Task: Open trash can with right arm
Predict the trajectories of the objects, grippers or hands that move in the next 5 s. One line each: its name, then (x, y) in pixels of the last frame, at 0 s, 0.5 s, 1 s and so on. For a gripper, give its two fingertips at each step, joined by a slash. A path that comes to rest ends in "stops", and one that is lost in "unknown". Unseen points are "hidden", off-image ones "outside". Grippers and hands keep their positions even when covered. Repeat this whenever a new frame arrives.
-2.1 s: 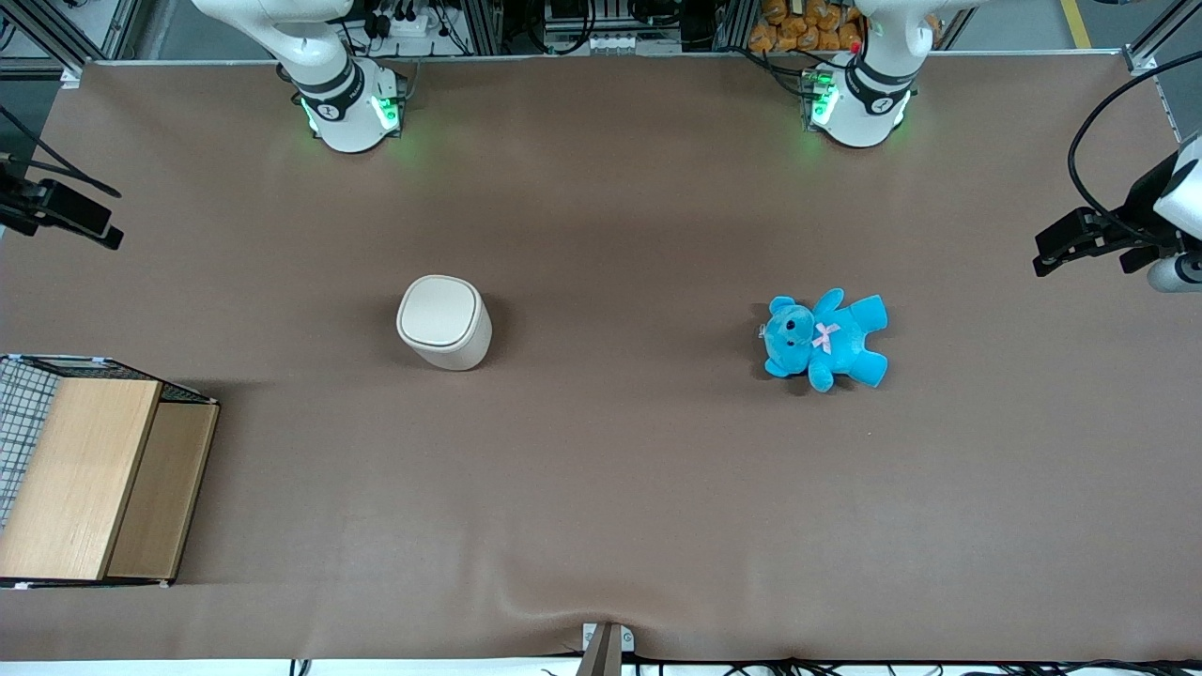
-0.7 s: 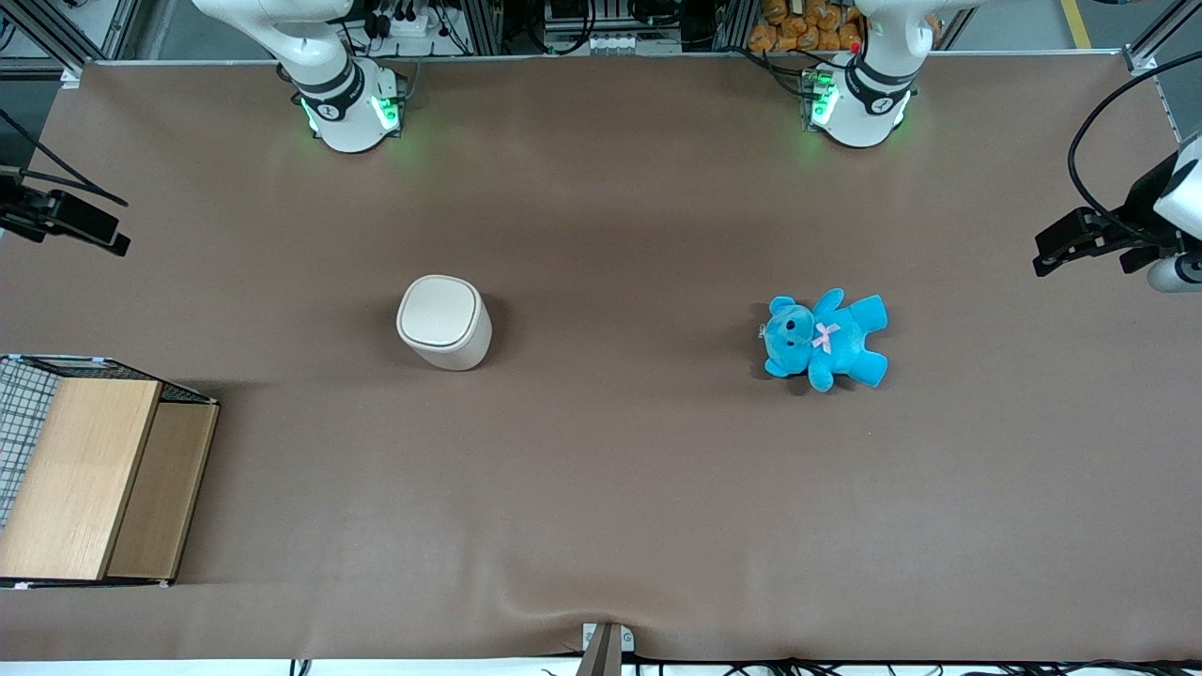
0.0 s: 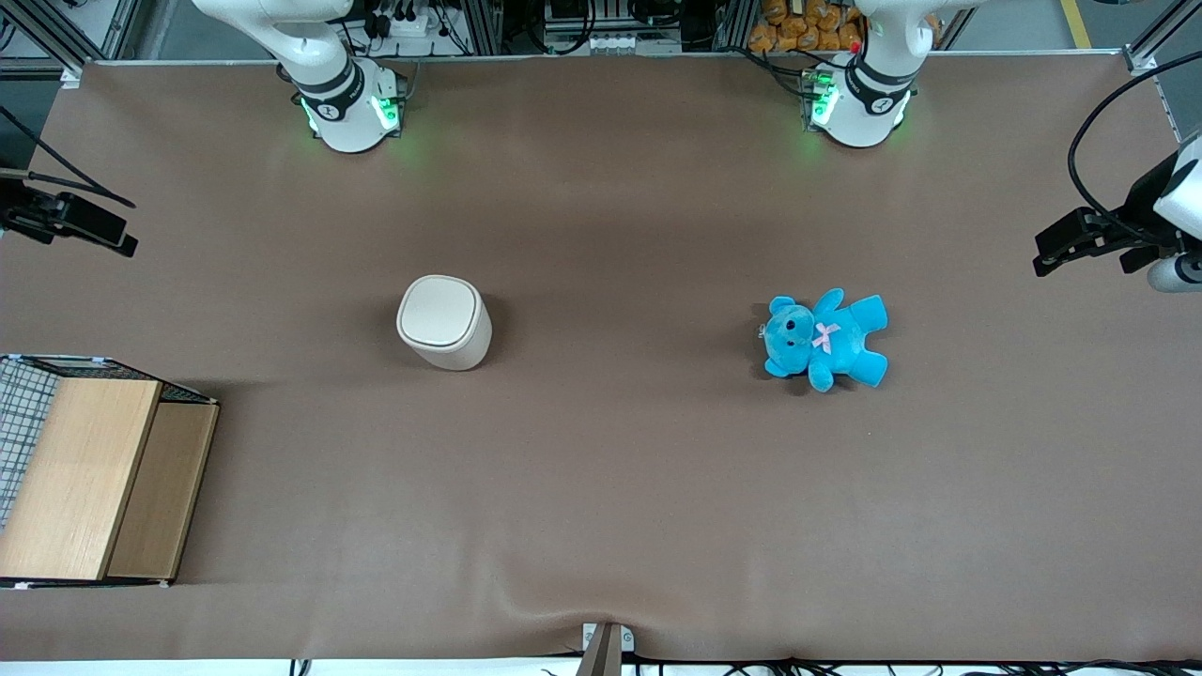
gripper: (58, 238)/(133, 249) (92, 244)/(164, 255) (162, 272)/(213, 281) (237, 290)/(264, 296) (307, 300)/(309, 300) (370, 304)/(370, 305) (397, 310)/(398, 310) (402, 309)/(403, 309) stops

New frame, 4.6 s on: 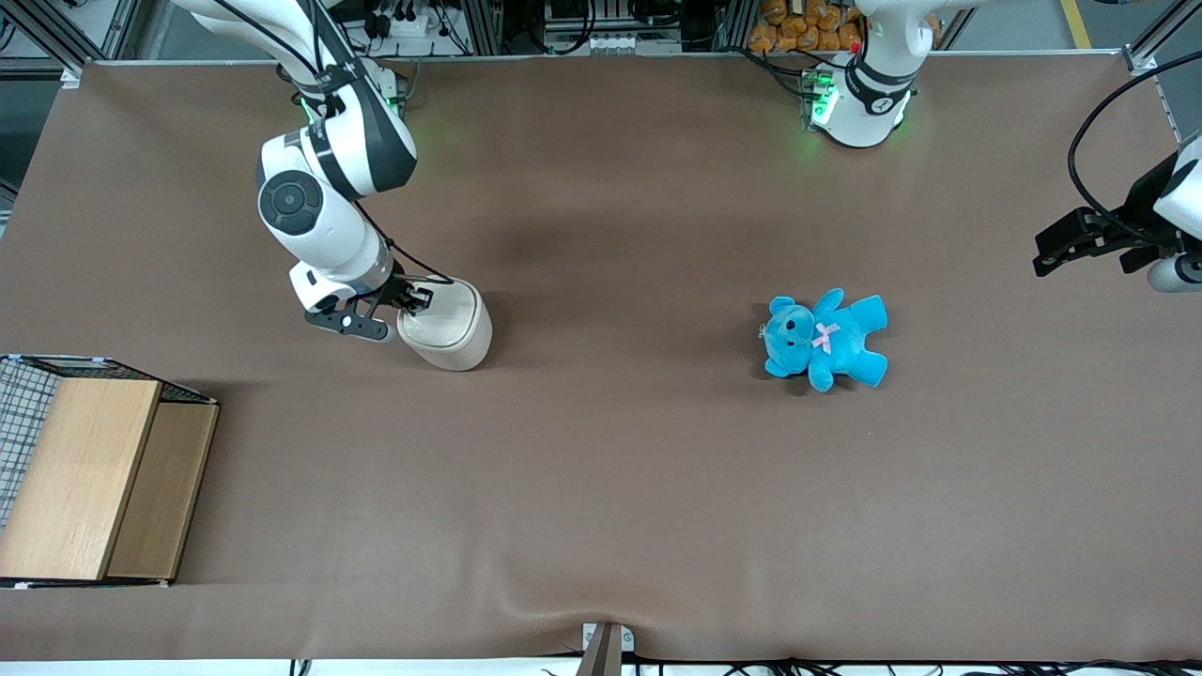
gripper: (412, 311)/(412, 311) (408, 301)/(409, 301) (393, 289)/(396, 290) (354, 282)/(398, 295) (235, 297)/(292, 320) (150, 296)/(214, 313) (91, 249)/(161, 260) (74, 237)/(146, 247) (59, 238)/(133, 249) stops

